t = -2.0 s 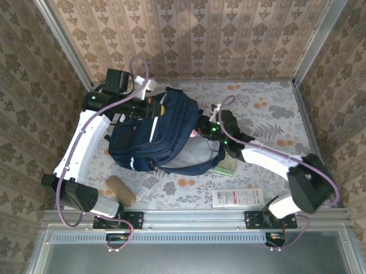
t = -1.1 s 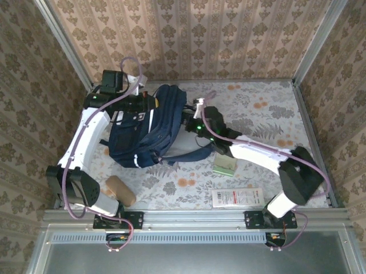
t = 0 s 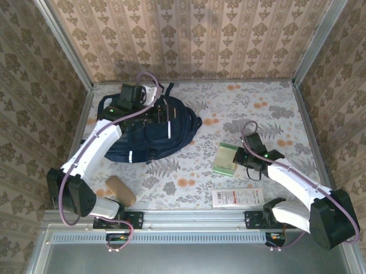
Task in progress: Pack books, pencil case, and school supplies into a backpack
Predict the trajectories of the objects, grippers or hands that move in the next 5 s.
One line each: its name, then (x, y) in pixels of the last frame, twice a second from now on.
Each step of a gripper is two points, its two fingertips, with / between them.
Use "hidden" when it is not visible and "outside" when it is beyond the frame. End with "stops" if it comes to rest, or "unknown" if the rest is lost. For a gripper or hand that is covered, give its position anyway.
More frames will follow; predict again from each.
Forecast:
small green notebook: (225, 159) (220, 156) (214, 153) (214, 153) (213, 154) (210, 156) (205, 159) (200, 161) (204, 158) (214, 155) (214, 159)
left gripper: (176, 116)/(175, 110) (179, 118)/(178, 112) (182, 120)/(181, 114) (191, 145)/(196, 140) (186, 156)/(198, 152) (188, 158)/(199, 154) (187, 159)/(198, 154) (186, 159)/(197, 155) (183, 147)/(193, 143) (180, 121)/(187, 116) (164, 118)/(172, 114)
right gripper: (233, 162)/(236, 155) (217, 158)/(220, 152) (201, 154)/(205, 149) (219, 136)/(223, 131) (216, 143)/(219, 140) (212, 151)/(215, 149) (207, 156)/(210, 155) (202, 160)/(205, 162) (207, 158)/(209, 159) (216, 155)/(218, 157) (216, 158)/(218, 160)

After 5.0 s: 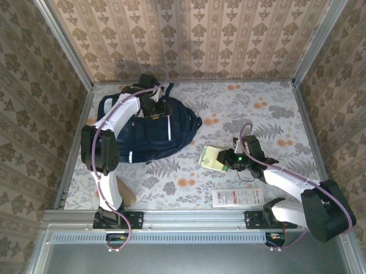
navy backpack: (146, 127) (146, 127) (157, 126) (167, 126) (176, 128) (177, 127) (174, 125) (170, 122) (169, 124) (172, 128) (173, 129)
small green notebook: (214, 159) (214, 159) (223, 151) (231, 143) (225, 140) (207, 135) hidden hidden hidden hidden hidden
left gripper: (164, 118)/(172, 114) (168, 122)/(175, 119) (176, 116)/(180, 113) (183, 110)/(184, 107) (181, 103)/(180, 101) (178, 99)/(177, 97) (177, 96)/(176, 94) (175, 92)/(174, 90) (177, 93)/(177, 90) (184, 102)/(183, 96) (184, 107)/(183, 102)
right gripper: (216, 158)/(218, 160) (216, 158)/(218, 160) (224, 152)/(226, 154) (232, 146)/(234, 148) (227, 141)/(229, 144) (209, 133)/(211, 136) (196, 126)/(198, 128) (187, 122)/(190, 120) (194, 124)/(197, 120) (219, 152)/(222, 146) (230, 186)/(231, 180)

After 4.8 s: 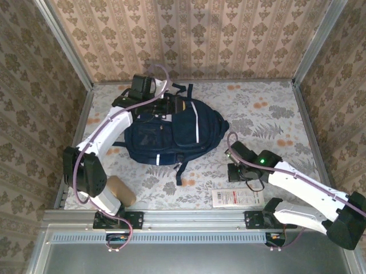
flat white stationery pack: (238, 197) (238, 197) (226, 191) (216, 184) (216, 184) (216, 184) (216, 185) (217, 185) (217, 183) (216, 168) (216, 146)
left gripper: (185, 108)/(184, 103) (182, 107)/(181, 102) (183, 109)/(182, 104) (189, 123)/(189, 118) (204, 167)/(209, 163) (193, 187)/(197, 186) (193, 188)/(198, 186) (194, 189)/(198, 186) (191, 187)/(197, 184) (186, 172)/(195, 169) (189, 150)/(195, 145)
right gripper: (230, 182)/(231, 175) (229, 194)/(230, 188) (218, 190)/(219, 184) (209, 163)/(212, 158) (229, 177)/(232, 171) (232, 162)/(238, 161) (230, 166)/(237, 168) (228, 170)/(236, 174) (228, 171)/(236, 177) (231, 160)/(237, 167) (234, 142)/(239, 151)

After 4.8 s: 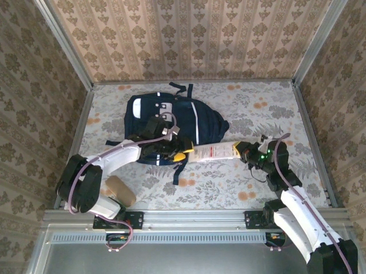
flat white stationery pack: (216, 151) (217, 139) (215, 130) (211, 130) (210, 133) (216, 137) (231, 145) (241, 151) (247, 146) (252, 139) hidden
left gripper: (185, 157)/(194, 150) (195, 139)/(197, 138) (199, 127)/(198, 129) (194, 125)/(193, 127) (194, 126)/(193, 128) (190, 134)/(193, 129) (191, 132)/(197, 126) (194, 127)/(202, 124) (197, 122)/(201, 120) (196, 115)/(197, 113) (191, 110)/(192, 108)
right gripper: (233, 146)/(238, 154) (235, 135)/(240, 146) (234, 128)/(239, 142) (230, 128)/(235, 143) (227, 130)/(230, 138) (229, 135)/(231, 139) (240, 145)/(242, 148) (247, 153)/(249, 156) (251, 149)/(253, 152) (246, 141)/(248, 143) (221, 136)/(223, 136)

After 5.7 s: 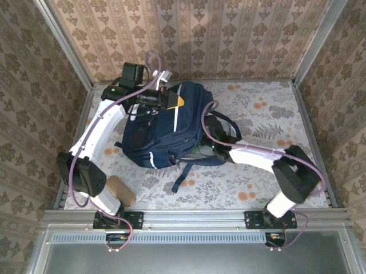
navy backpack: (176, 128) (175, 131) (175, 133) (179, 135) stops
tan case: (121, 191) (121, 191) (121, 191) (121, 191) (121, 191) (121, 191) (122, 189) (123, 166) (149, 143) (158, 137) (159, 136)
left gripper: (185, 103)/(184, 101) (187, 102)/(187, 97) (189, 101)/(191, 92) (148, 131)/(155, 118) (108, 181)/(132, 160) (108, 199)/(132, 179) (116, 196)/(130, 182) (116, 172)/(129, 156) (141, 151)/(155, 134) (149, 146)/(162, 128) (150, 146)/(162, 128)
right gripper: (186, 129)/(189, 126) (201, 132)/(204, 125) (215, 135)/(219, 125) (224, 144)/(227, 132) (224, 149)/(226, 138) (224, 151)/(226, 140) (224, 151)/(226, 140) (207, 151)/(223, 143) (178, 150)/(189, 142) (159, 145)/(171, 139) (154, 141)/(163, 138)

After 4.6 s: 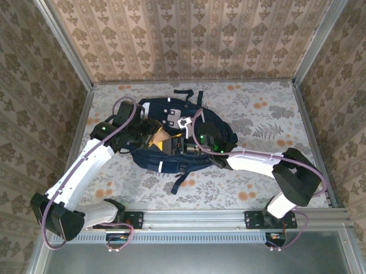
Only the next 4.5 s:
navy backpack: (180, 135) (180, 135) (180, 135) (180, 135) (180, 135) (180, 135) (178, 134) (171, 132) (170, 133) (165, 131)
tan case: (159, 136) (160, 136) (184, 132) (241, 121) (253, 132) (251, 134) (243, 136) (217, 139) hidden hidden
left gripper: (150, 146)/(162, 127) (150, 146)/(162, 128) (158, 142)/(173, 119) (196, 118)/(201, 111) (207, 130)/(216, 127) (206, 131)/(212, 129) (197, 119)/(198, 117) (178, 109)/(177, 107) (179, 109)/(177, 106) (170, 104)/(169, 101)
right gripper: (156, 143)/(168, 138) (154, 141)/(161, 138) (179, 137)/(186, 134) (233, 133)/(244, 130) (243, 143)/(255, 141) (242, 146)/(254, 143) (236, 146)/(247, 143) (210, 145)/(218, 142) (181, 137)/(188, 133) (175, 132)/(181, 125)

